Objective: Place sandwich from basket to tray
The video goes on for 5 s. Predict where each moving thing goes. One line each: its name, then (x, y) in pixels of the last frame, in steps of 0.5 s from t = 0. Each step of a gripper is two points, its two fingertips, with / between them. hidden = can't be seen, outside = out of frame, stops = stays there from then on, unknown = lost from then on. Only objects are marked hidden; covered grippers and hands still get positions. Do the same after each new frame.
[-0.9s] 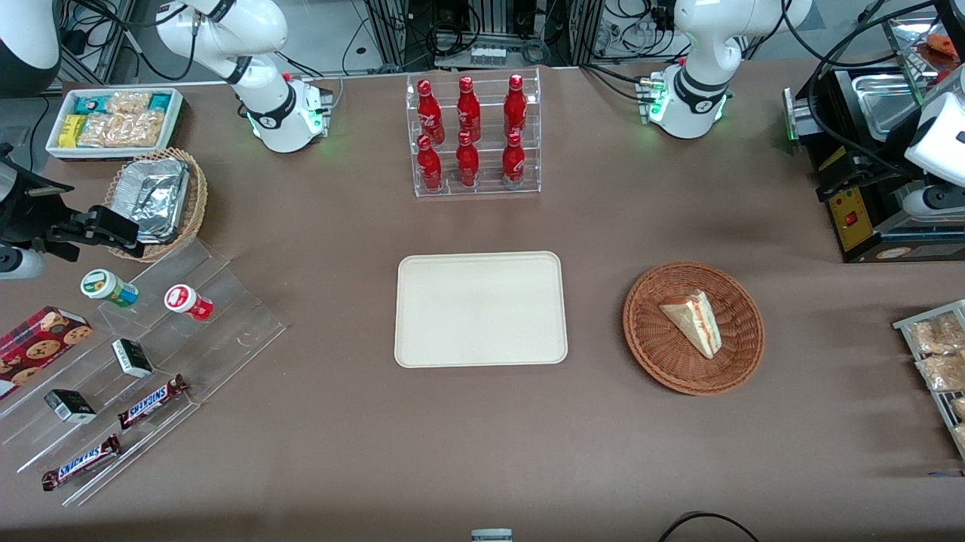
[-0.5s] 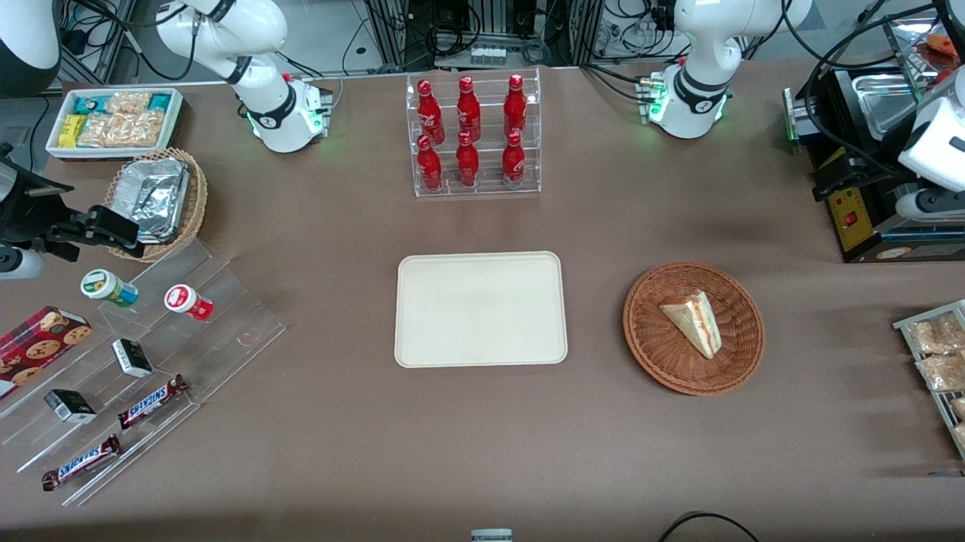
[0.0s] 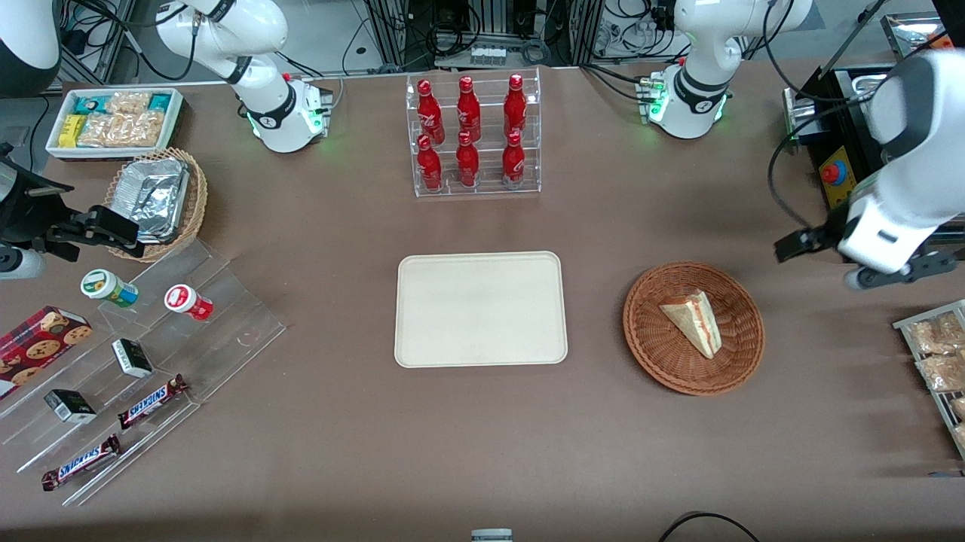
triangular wrapped sandwich: (694, 322) (694, 322) (694, 322) (694, 322) (696, 316) (660, 301) (557, 290) (496, 292) (485, 295) stops
gripper: (780, 258)/(830, 246) (710, 306)/(742, 279) (689, 308)/(719, 282) (683, 314)/(710, 291) (693, 312)/(702, 304) (672, 272)/(678, 268) (548, 252)/(555, 250) (489, 268)/(495, 268) (483, 273)/(489, 272) (482, 280)/(488, 279) (472, 278)/(503, 272)

